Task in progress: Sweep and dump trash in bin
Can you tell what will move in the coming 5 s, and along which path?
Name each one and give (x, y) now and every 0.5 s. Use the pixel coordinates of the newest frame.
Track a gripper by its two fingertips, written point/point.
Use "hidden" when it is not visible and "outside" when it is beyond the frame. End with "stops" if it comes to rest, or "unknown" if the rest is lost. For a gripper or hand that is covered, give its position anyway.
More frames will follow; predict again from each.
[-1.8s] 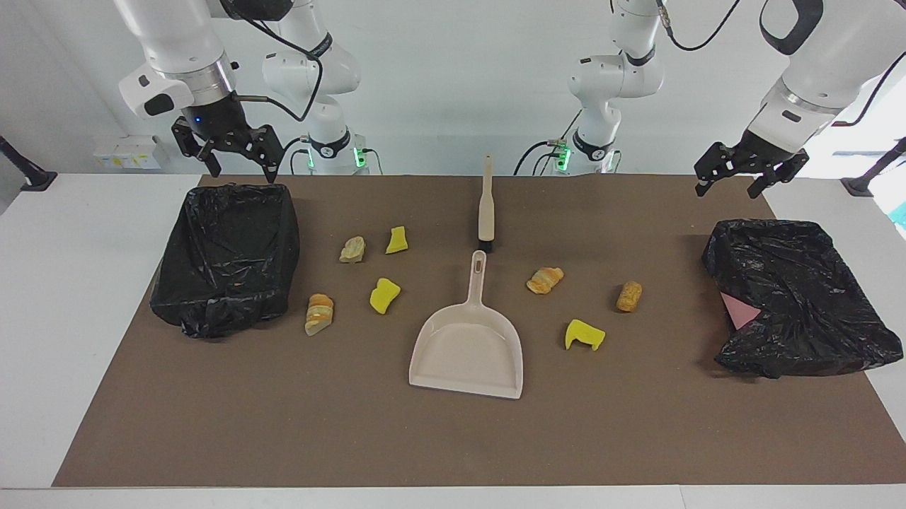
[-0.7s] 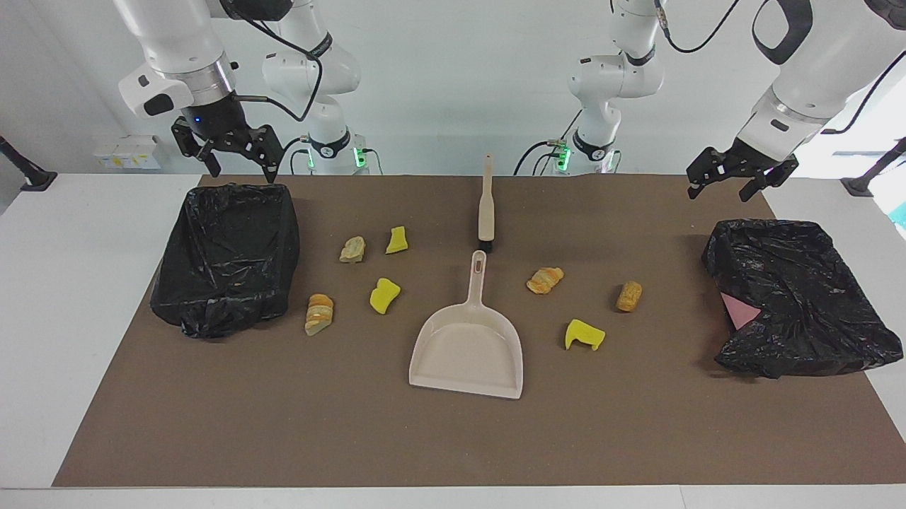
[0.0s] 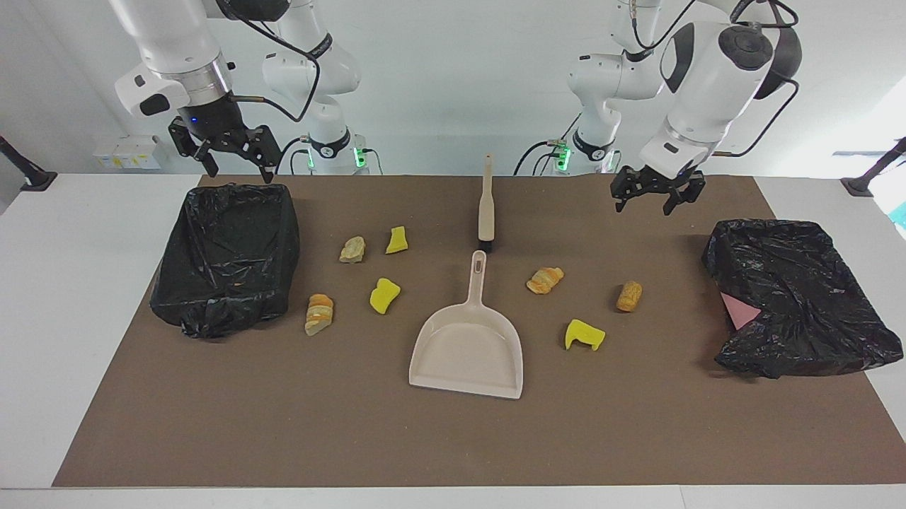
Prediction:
beige dustpan: (469, 342) (469, 342) (469, 342) (469, 342) (469, 342) (469, 342) (473, 341) (468, 332) (465, 308) (456, 298) (452, 292)
beige hand brush: (486, 211) (486, 211) (486, 211) (486, 211) hidden hidden hidden (548, 233) (607, 258) (659, 276) (636, 276)
robot's left gripper: (621, 209)/(665, 212) (546, 214)/(586, 216) (488, 200)/(523, 204) (471, 188)/(502, 192) (478, 189)/(497, 192) (484, 192)/(492, 193) (499, 193)/(508, 194) (538, 208)/(548, 208) (592, 234)/(602, 234) (641, 253)/(650, 251) (623, 252)/(632, 251)
robot's right gripper: (217, 174)/(267, 180) (229, 198)/(280, 203) (311, 254)/(359, 255) (408, 276)/(451, 280) (444, 288)/(484, 291) (454, 293)/(490, 296) (466, 297)/(480, 298) (450, 283)/(464, 282) (426, 267)/(438, 260) (411, 273)/(419, 263) (407, 279)/(411, 268)

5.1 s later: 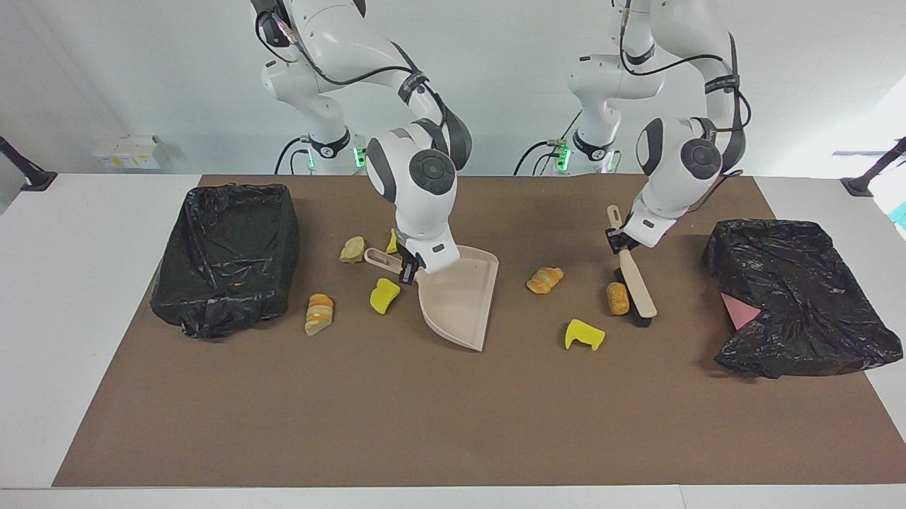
beige dustpan: (452, 291) (454, 290) (453, 288) (453, 287) (453, 287) (453, 286) (453, 286) (453, 286) (453, 286) (450, 286) (402, 282)
beige hand brush: (633, 276) (574, 270) (533, 269) (505, 265) (556, 283) (612, 303) (571, 295) (509, 278) (505, 277) (538, 284) (528, 260)
small croissant: (545, 280) (542, 279) (510, 276) (492, 278) (495, 282) (498, 279) (498, 279) (492, 273) (470, 267) (461, 266) (416, 261)
brown bread roll: (617, 298) (560, 298) (516, 296) (456, 276) (453, 277) (452, 277) (451, 277) (450, 277) (446, 275) (441, 274) (394, 270)
arched yellow sponge piece: (585, 334) (585, 334) (580, 334) (580, 334) (580, 334) (580, 334) (538, 329) (487, 318) (469, 312) (464, 313) (418, 312)
robot's left gripper: (616, 252)/(625, 251) (559, 251)/(568, 251) (520, 247)/(529, 247) (488, 238)/(497, 240) (541, 256)/(550, 257) (606, 280)/(615, 278) (569, 277)/(578, 277) (505, 252)/(514, 255) (498, 249)/(508, 252) (537, 261)/(546, 262) (517, 233)/(526, 233)
robot's right gripper: (406, 280)/(410, 268) (411, 280)/(413, 268) (409, 282)/(411, 271) (408, 281)/(410, 270) (409, 280)/(411, 269) (410, 279)/(412, 268) (410, 279)/(411, 268) (409, 279)/(411, 267) (409, 279)/(411, 267) (408, 278)/(410, 267) (356, 278)/(359, 266)

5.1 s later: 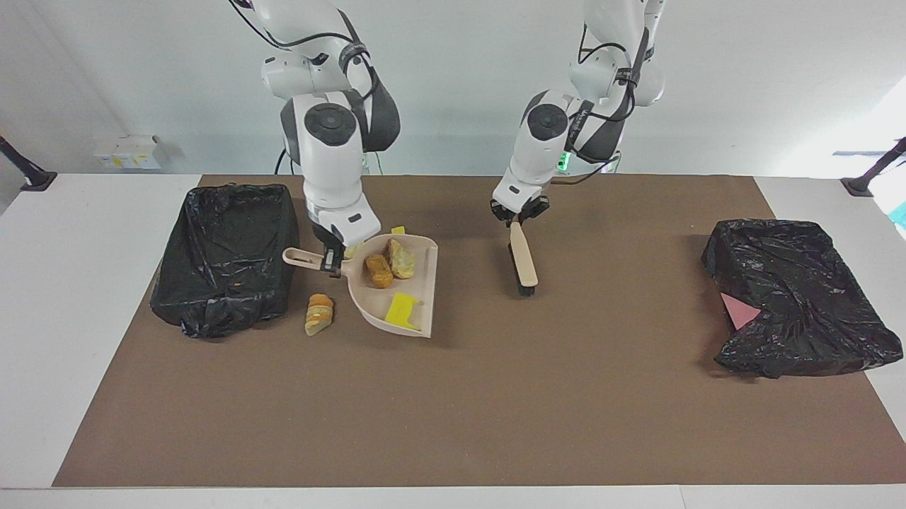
beige dustpan: (385, 281) (284, 251) (203, 220) (191, 220) (199, 222) (194, 202) (193, 183) (192, 171) (187, 169) (224, 225) (299, 280)
beige hand brush: (521, 250) (497, 224) stops
small croissant: (401, 259) (305, 229) (220, 200) (208, 202) (235, 206) (260, 223) (265, 226) (265, 226) (265, 226) hidden hidden
brown bread roll: (378, 269) (280, 241) (195, 211) (184, 213) (226, 223) (249, 264) (253, 270) (253, 270) (253, 270) (253, 270) hidden
arched yellow sponge piece: (402, 311) (298, 279) (209, 245) (209, 246) (220, 247) (212, 231) (216, 225) (218, 238) (215, 245) hidden hidden
robot's left gripper: (507, 225)/(516, 224) (484, 202)/(492, 201) (487, 214)/(514, 212) (527, 258)/(563, 256) (585, 288)/(624, 288) (654, 271)/(696, 271) (675, 235)/(722, 236) (697, 207)/(747, 209) (691, 205)/(739, 207) stops
robot's right gripper: (333, 275)/(336, 263) (232, 247)/(237, 235) (142, 215)/(147, 204) (134, 217)/(135, 205) (149, 208)/(151, 196) (149, 177)/(153, 165) (155, 146)/(160, 135) (154, 134)/(160, 124) (141, 123)/(150, 114) (178, 168)/(194, 162) (267, 218)/(284, 216)

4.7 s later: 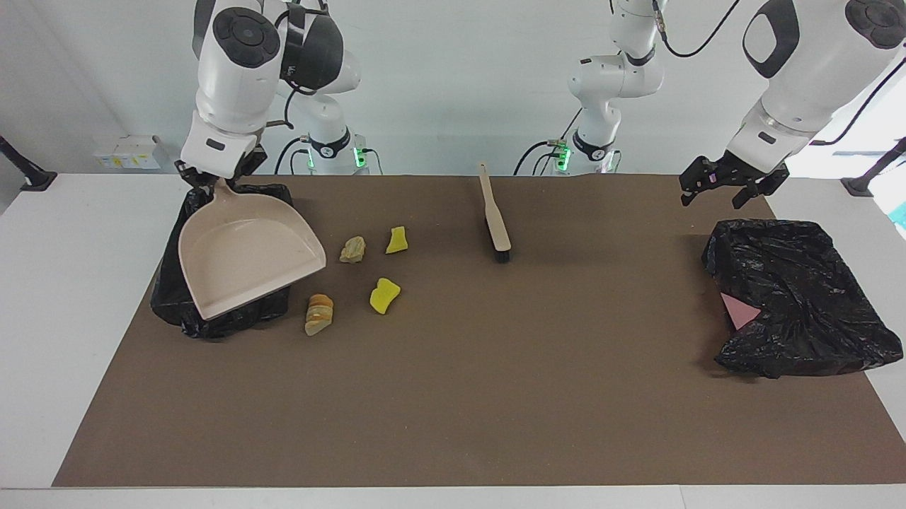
beige dustpan: (246, 249) (333, 301) (425, 333) (484, 325) (511, 327) (509, 333) stops
robot's left gripper: (688, 202)/(735, 204) (687, 203)/(735, 205) (685, 202)/(733, 204) (685, 201)/(732, 203) (684, 202)/(732, 204) (685, 205)/(732, 207) (682, 209)/(729, 212) (673, 221)/(720, 225) (636, 240)/(682, 246) (571, 249)/(615, 256) (508, 268)/(550, 273)
robot's right gripper: (206, 188)/(223, 184) (317, 243)/(334, 243) (425, 278)/(439, 279) (487, 277)/(501, 278) (498, 278)/(511, 278) (491, 286)/(504, 285) (484, 285)/(508, 286) (481, 267)/(521, 267) (481, 214)/(520, 213) (465, 187)/(500, 184) (465, 183)/(496, 178)

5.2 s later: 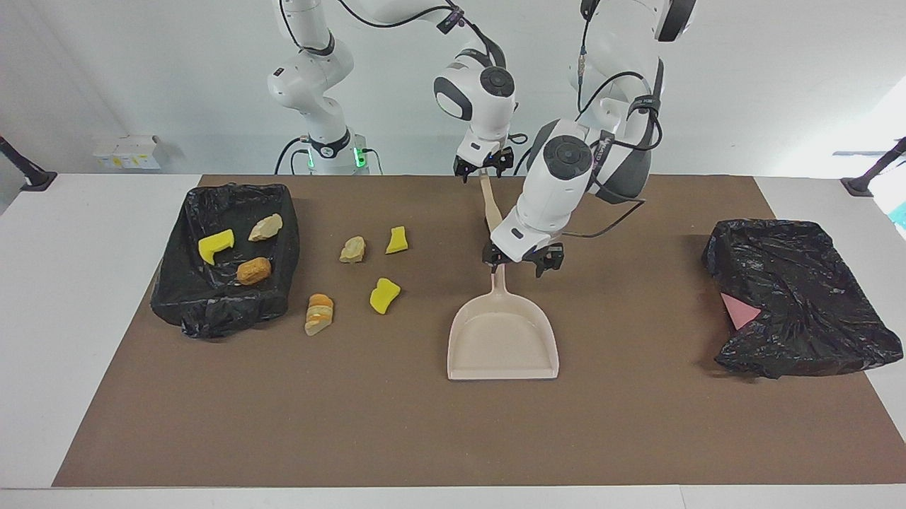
beige dustpan: (503, 334) (503, 334) (516, 339) (547, 343) (576, 341) (575, 322) (547, 287) (513, 262) (496, 256) (502, 262) (506, 268)
beige hand brush: (494, 221) (494, 221) (489, 214) (457, 203) (389, 219) (340, 235) (354, 245) (383, 257) (412, 258) (412, 251) (383, 239)
pale bread chunk: (353, 250) (353, 250) (353, 250) (353, 250) (353, 250) (353, 250) (355, 250) (368, 251) (386, 257) stops
wavy yellow sponge piece: (384, 296) (384, 296) (384, 296) (384, 296) (384, 296) (384, 296) (384, 296) (395, 298) (422, 301) stops
robot's left gripper: (495, 271)/(536, 274) (481, 273)/(516, 275) (494, 277)/(507, 277) (534, 279)/(548, 280) (600, 276)/(614, 282) (623, 276)/(633, 286) (603, 262)/(609, 273) (564, 234)/(569, 244) (545, 230)/(549, 239) (549, 232)/(555, 241) (552, 234)/(559, 243)
robot's right gripper: (466, 181)/(497, 176) (477, 181)/(489, 179) (480, 180)/(489, 179) (452, 164)/(462, 164) (395, 173)/(405, 176) (346, 192)/(356, 196) (361, 199)/(371, 202) (396, 220)/(405, 223) (421, 217)/(431, 219) (421, 206)/(431, 208) (394, 193)/(403, 197)

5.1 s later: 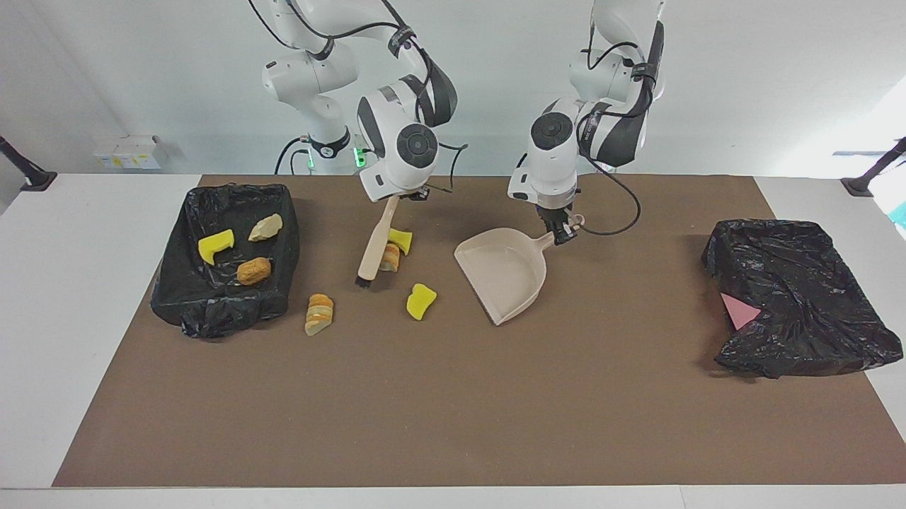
beige dustpan: (507, 269) (504, 270) (490, 262) (486, 259) (485, 260) (488, 264) (490, 266) (491, 265) (490, 266) (489, 274) (491, 283)
beige hand brush: (379, 238) (377, 221) (403, 224) (431, 225) (441, 234) (422, 257) (397, 281) (405, 286) (435, 266) (438, 255) (390, 261)
pale bread chunk: (388, 257) (388, 257) (406, 260) (431, 262) (451, 265) (459, 268) (466, 269) (470, 270) (481, 266) (479, 270) (474, 279)
small yellow sponge piece: (401, 240) (401, 240) (420, 245) (447, 250) (464, 255) (470, 258) (478, 258) (482, 256) (486, 252) (488, 255) (490, 264)
wavy yellow sponge piece: (420, 301) (420, 301) (421, 301) (423, 300) (425, 300) (425, 300) (425, 300) (434, 293) (457, 271) stops
robot's left gripper: (552, 235)/(559, 243) (550, 237)/(557, 246) (534, 230)/(538, 239) (534, 231)/(537, 241) (539, 241)/(543, 250) (540, 245)/(543, 254) (541, 247)/(545, 256) (543, 237)/(548, 246) (539, 238)/(544, 248) (536, 244)/(542, 253) (538, 254)/(544, 263)
robot's right gripper: (392, 192)/(402, 196) (390, 179)/(399, 183) (414, 189)/(424, 191) (438, 188)/(447, 189) (447, 182)/(457, 182) (407, 222)/(418, 222) (368, 240)/(378, 239) (383, 241)/(393, 239) (414, 218)/(423, 215) (419, 208)/(428, 206) (380, 206)/(390, 205)

